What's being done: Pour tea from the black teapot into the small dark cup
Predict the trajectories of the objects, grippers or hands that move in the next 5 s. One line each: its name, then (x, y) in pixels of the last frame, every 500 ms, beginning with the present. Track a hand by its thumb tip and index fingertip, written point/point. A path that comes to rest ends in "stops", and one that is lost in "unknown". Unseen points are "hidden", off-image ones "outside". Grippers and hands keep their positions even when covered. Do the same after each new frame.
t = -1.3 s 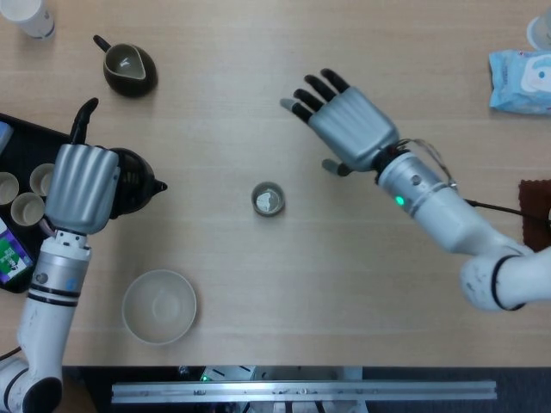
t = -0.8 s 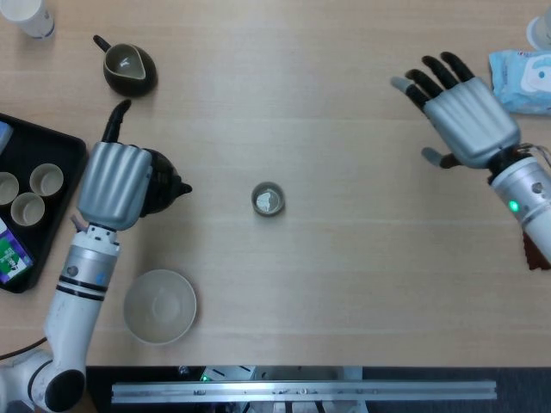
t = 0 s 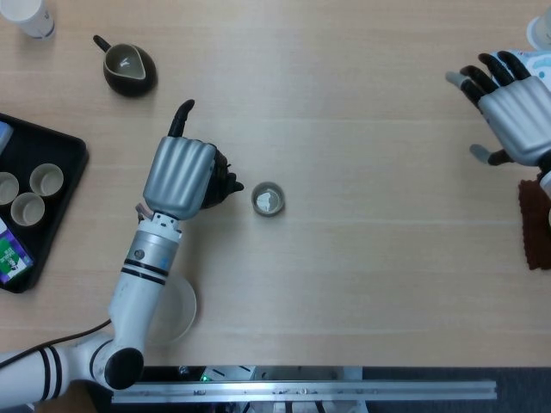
black teapot: (203, 178) (208, 174) (210, 176) (210, 178) (209, 178) (208, 177) (208, 176) (210, 177) (218, 181) (202, 171) (189, 168)
left robot hand: (212, 183)/(219, 165) (218, 180)/(226, 162) (220, 182)/(230, 165) (220, 185)/(232, 169) (219, 186)/(232, 173) (219, 186)/(232, 173) (219, 186)/(233, 173) (221, 187)/(234, 173) (226, 187)/(237, 170) (202, 175)/(206, 157) (187, 171)/(189, 153)
right robot hand: (470, 148)/(446, 76) (475, 147)/(451, 75) (482, 147)/(460, 75) (486, 146)/(466, 74) (488, 145)/(469, 73) (489, 145)/(469, 72) (489, 144)/(470, 71) (489, 142)/(471, 70) (490, 139)/(474, 66) (491, 141)/(475, 67) (493, 143)/(477, 70)

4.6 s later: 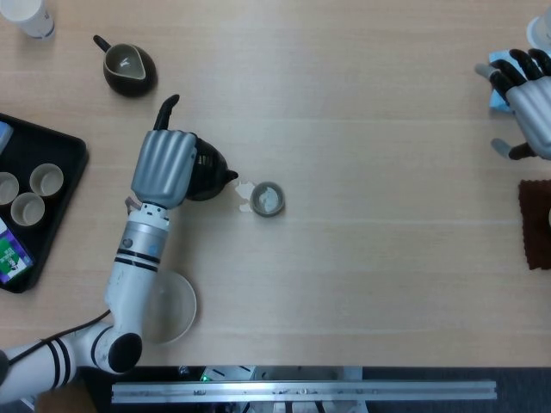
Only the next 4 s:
black teapot: (198, 169) (187, 168) (187, 172) (189, 175) (191, 176) (192, 176) (198, 175) stops
left robot hand: (196, 173)/(199, 155) (184, 170)/(187, 153) (186, 173)/(190, 156) (188, 175)/(193, 157) (189, 176)/(196, 159) (188, 178)/(199, 155) (191, 183)/(212, 143) (184, 186)/(204, 126) (139, 179)/(147, 118)
right robot hand: (492, 141)/(475, 67) (493, 144)/(478, 71) (495, 145)/(480, 73) (497, 148)/(480, 76) (498, 148)/(482, 76) (499, 147)/(484, 74) (501, 146)/(487, 72) (516, 146)/(507, 70) outside

